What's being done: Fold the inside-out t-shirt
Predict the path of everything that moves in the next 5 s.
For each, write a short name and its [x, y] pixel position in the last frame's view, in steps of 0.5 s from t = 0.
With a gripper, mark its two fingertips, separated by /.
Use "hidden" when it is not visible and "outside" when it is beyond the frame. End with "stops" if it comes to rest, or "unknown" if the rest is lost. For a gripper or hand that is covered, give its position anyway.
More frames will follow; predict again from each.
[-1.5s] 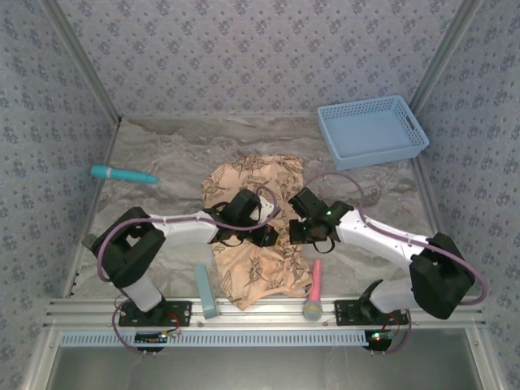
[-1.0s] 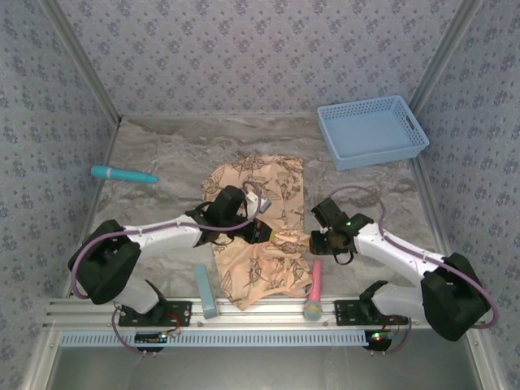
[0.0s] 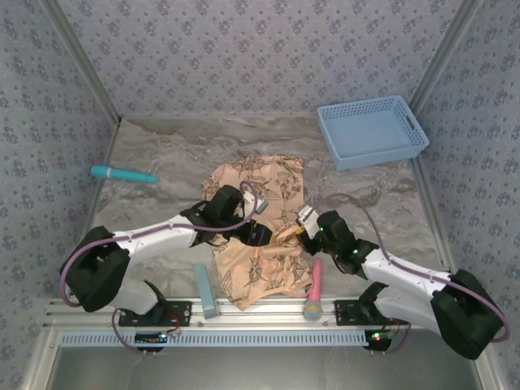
robot's left gripper: [265, 234]/[273, 238] [273, 224]/[282, 230] [286, 220]/[295, 228] [293, 220]/[293, 220] [285, 207]/[285, 207] [281, 209]/[282, 209] [259, 205]/[260, 205] [251, 211]/[252, 211] [242, 216]/[250, 219] [228, 231]/[243, 233] [232, 222]/[245, 220]
robot's right gripper: [298, 232]/[301, 229] [289, 209]/[298, 200] [310, 218]/[322, 217] [314, 223]/[325, 222] [296, 230]/[305, 222] [287, 224]/[287, 224] [265, 260]/[265, 260] [268, 286]/[262, 276] [262, 235]/[267, 218] [254, 226]/[264, 215] [250, 212]/[262, 205]

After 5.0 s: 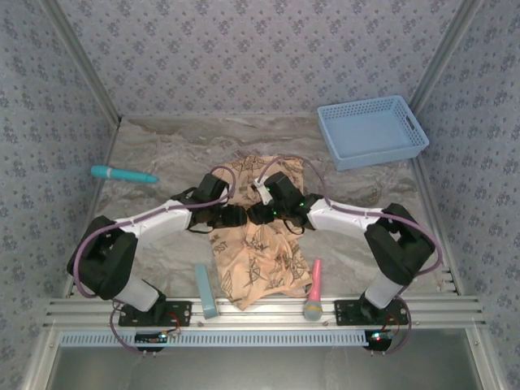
robot's left gripper: [232, 222]/[245, 220] [236, 216]/[248, 213] [241, 216]/[252, 213] [251, 216]/[256, 216] [251, 203]/[252, 203] [245, 201]/[246, 201] [244, 208]/[244, 208] [237, 205]/[243, 205] [237, 206]/[248, 207] [238, 220]/[250, 217] [255, 227]/[256, 227]
robot's right gripper: [250, 212]/[262, 206] [253, 210]/[253, 210] [253, 205]/[254, 204] [256, 209]/[257, 209] [262, 209]/[269, 202] [257, 247]/[260, 233] [248, 227]/[249, 227] [273, 216]/[273, 216] [277, 219]/[277, 219] stops

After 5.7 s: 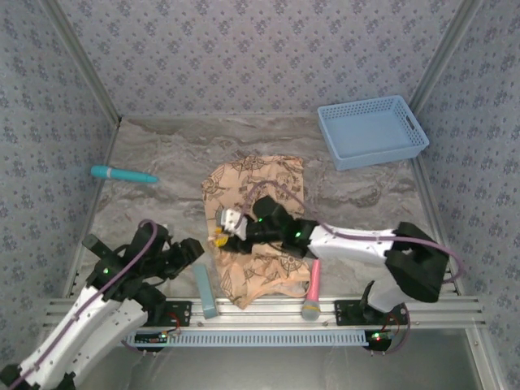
peach printed t-shirt: [257, 228] [257, 228] [258, 228] [258, 228] [256, 222] [259, 201] [264, 176] [250, 143] [236, 110] [250, 173] [229, 166]
robot's left gripper: [190, 262]/[203, 251] [192, 248]/[210, 237] [215, 246]/[232, 241] [217, 255]/[233, 253] [216, 212]/[217, 212] [173, 140]/[173, 140] [167, 125]/[167, 126] [156, 57]/[157, 57] [138, 63]/[139, 64] [148, 82]/[149, 82] [147, 84]/[147, 85]
robot's right gripper: [216, 241]/[217, 231] [253, 192]/[268, 175] [265, 157]/[287, 159] [268, 170]/[273, 171] [282, 159]/[283, 160] [326, 110]/[326, 110] [348, 130]/[348, 130] [327, 73]/[328, 74] [341, 81]/[342, 81] [339, 101]/[340, 101] [333, 112]/[334, 113]

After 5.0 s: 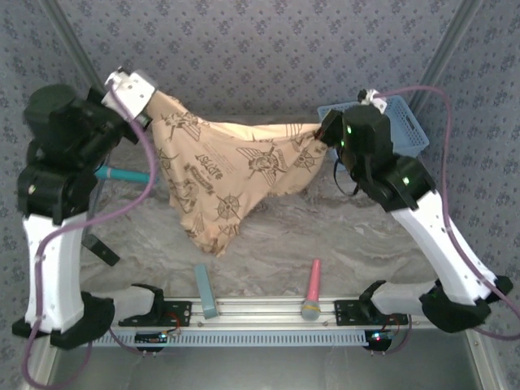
peach printed t-shirt: [227, 166] [228, 176] [242, 188] [255, 200] [255, 200] [244, 183] [243, 181] [243, 183] [243, 187] [242, 192] [242, 195]
robot's left gripper: [144, 86]/[145, 87] [131, 93]/[132, 93] [195, 102]/[197, 104] [181, 125]/[197, 128] [187, 180]/[200, 177] [193, 149]/[206, 148] [180, 155]/[196, 151] [171, 200]/[186, 193] [164, 202]/[179, 195] [171, 234]/[185, 226] [162, 246]/[177, 233]
robot's right gripper: [333, 115]/[333, 115] [338, 122]/[338, 122] [311, 121]/[316, 124] [299, 139]/[316, 147] [280, 209]/[296, 210] [262, 204]/[280, 203] [209, 249]/[212, 230] [196, 228]/[196, 227] [190, 199]/[194, 190] [210, 235]/[214, 218] [200, 255]/[197, 237]

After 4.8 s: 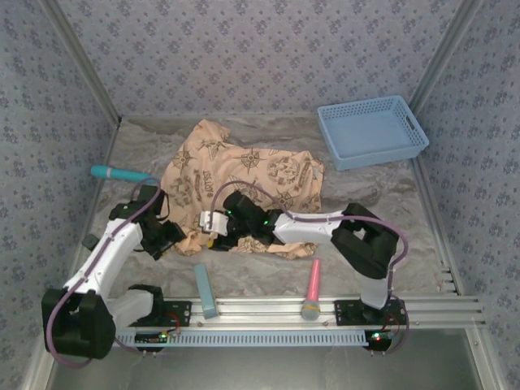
robot's left gripper: [167, 252]/[181, 241] [152, 239]/[166, 223] [155, 256]/[166, 240] [166, 245]/[173, 233] [179, 252]/[188, 241] [184, 260]/[191, 250] [173, 250]/[174, 250] [144, 235]/[145, 235] [139, 225]/[139, 225] stops
robot's right gripper: [208, 242]/[210, 224] [185, 258]/[179, 240] [191, 244]/[189, 239] [195, 210]/[195, 210] [215, 245]/[217, 234] [218, 236]/[217, 223] [240, 228]/[243, 213] [302, 230]/[310, 215] [309, 246]/[312, 240] [307, 229]/[308, 222] [316, 219]/[335, 223]

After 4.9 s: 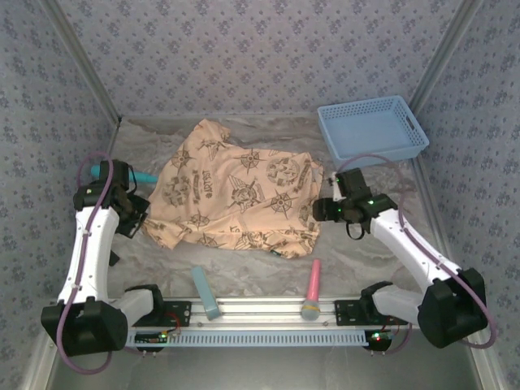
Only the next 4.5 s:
peach printed t-shirt: [234, 195] [234, 195] [234, 192] [233, 185] [233, 183] [240, 154] [245, 137] [246, 149] [248, 153] [219, 106]
robot's left gripper: [140, 222]/[140, 221] [141, 221]/[141, 221] [141, 221]/[141, 220] [140, 217]/[140, 217] [134, 206]/[135, 205] [140, 143]/[140, 143] [128, 106]/[128, 106] [101, 101]/[101, 100] [123, 66]/[123, 65] [107, 33]/[107, 33]
robot's right gripper: [316, 212]/[336, 211] [305, 236]/[316, 242] [304, 237]/[312, 241] [314, 201]/[314, 201] [323, 201]/[323, 201] [327, 117]/[327, 117] [338, 109]/[338, 109] [361, 99]/[362, 99] [337, 67]/[337, 67] [345, 42]/[345, 42]

